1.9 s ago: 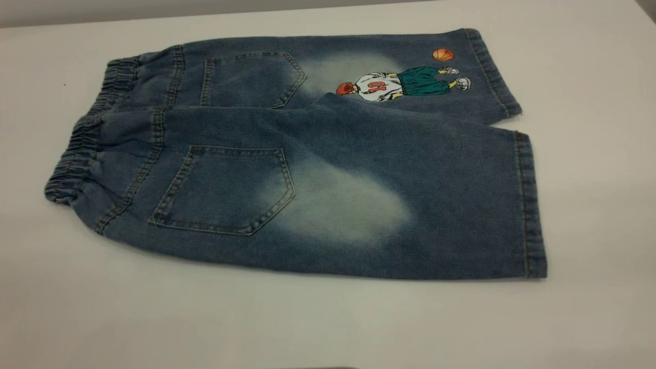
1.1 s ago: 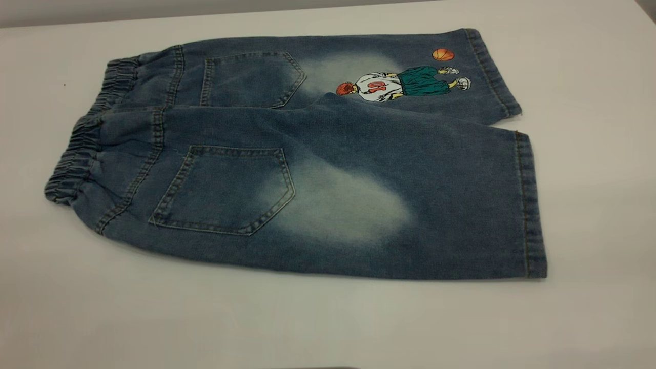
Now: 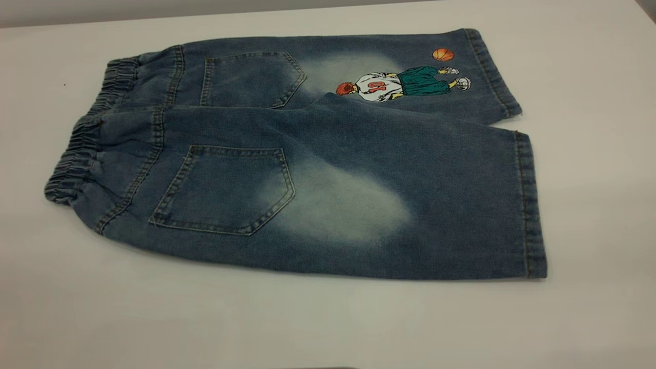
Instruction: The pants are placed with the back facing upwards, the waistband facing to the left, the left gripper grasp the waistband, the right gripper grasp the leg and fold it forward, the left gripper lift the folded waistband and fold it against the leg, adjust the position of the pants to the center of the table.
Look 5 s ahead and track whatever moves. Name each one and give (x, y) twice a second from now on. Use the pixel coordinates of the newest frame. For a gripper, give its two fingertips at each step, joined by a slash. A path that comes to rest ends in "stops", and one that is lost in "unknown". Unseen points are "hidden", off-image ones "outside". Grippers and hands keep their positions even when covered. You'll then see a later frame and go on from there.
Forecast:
left gripper: outside outside outside outside (16, 145)/(22, 132) (46, 179)/(52, 167) (67, 199)/(74, 184) (72, 191)/(78, 179) (57, 173)/(64, 164) (40, 153)/(46, 144) (30, 139)/(36, 130)

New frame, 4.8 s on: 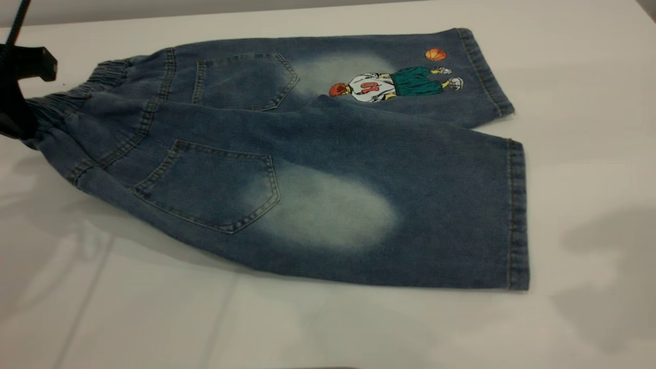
blue denim shorts: (300, 156) (300, 156) (300, 156) (300, 156) (299, 152) (291, 137) (283, 118) (287, 87) (285, 67) stops
left gripper: (30, 139)/(36, 130) (30, 139)/(36, 130) (30, 139)/(36, 130) (30, 139)/(36, 130) (30, 139)/(36, 130) (35, 128)/(42, 119) (49, 93)/(55, 83) (59, 46)/(65, 36) (53, 22)/(59, 13) (66, 30)/(73, 19) (74, 39)/(92, 18)
right gripper: outside outside outside (476, 306)/(535, 266) (489, 305)/(527, 277) (497, 248)/(506, 242) (469, 137)/(478, 132) outside (481, 6)/(488, 3) outside outside

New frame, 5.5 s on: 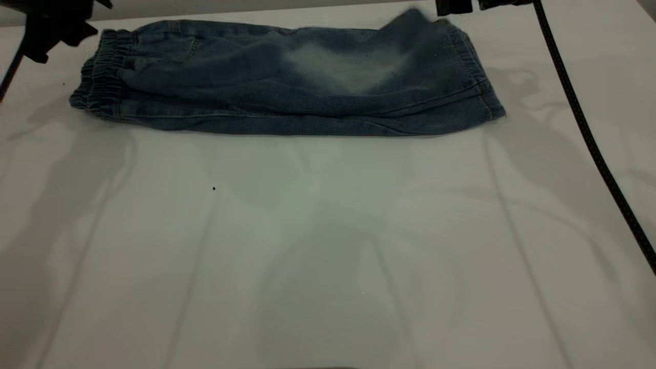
blue denim shorts: (292, 77) (292, 77) (292, 77) (293, 77) (293, 77) (296, 75) (303, 73) (309, 69) (316, 70) (325, 78) (338, 83)
left gripper: (74, 45)/(111, 8) (86, 46)/(125, 28) (33, 33)/(81, 32) (35, 45)/(80, 46) (89, 78)/(125, 76) (114, 76)/(134, 73) (130, 72)/(139, 69) (134, 46)/(143, 43) (137, 10)/(146, 7) outside outside
right gripper: (441, 14)/(485, 8) (439, 37)/(492, 29) (427, 42)/(480, 32) (386, 37)/(439, 23) (334, 33)/(390, 16) (332, 32)/(386, 15) outside (310, 61)/(359, 51) (297, 101)/(344, 91) (278, 81)/(325, 70) (298, 19)/(346, 10)

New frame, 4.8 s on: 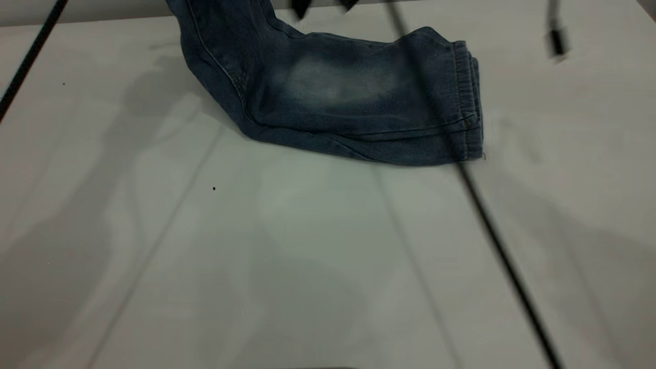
blue denim shorts: (324, 82) (359, 86) (394, 89) (398, 92) (402, 95) (406, 97) (409, 95) (403, 87) stops
left gripper: outside outside outside outside outside (388, 127)/(392, 111) (407, 125)/(402, 114) (415, 120)/(400, 107) outside outside outside

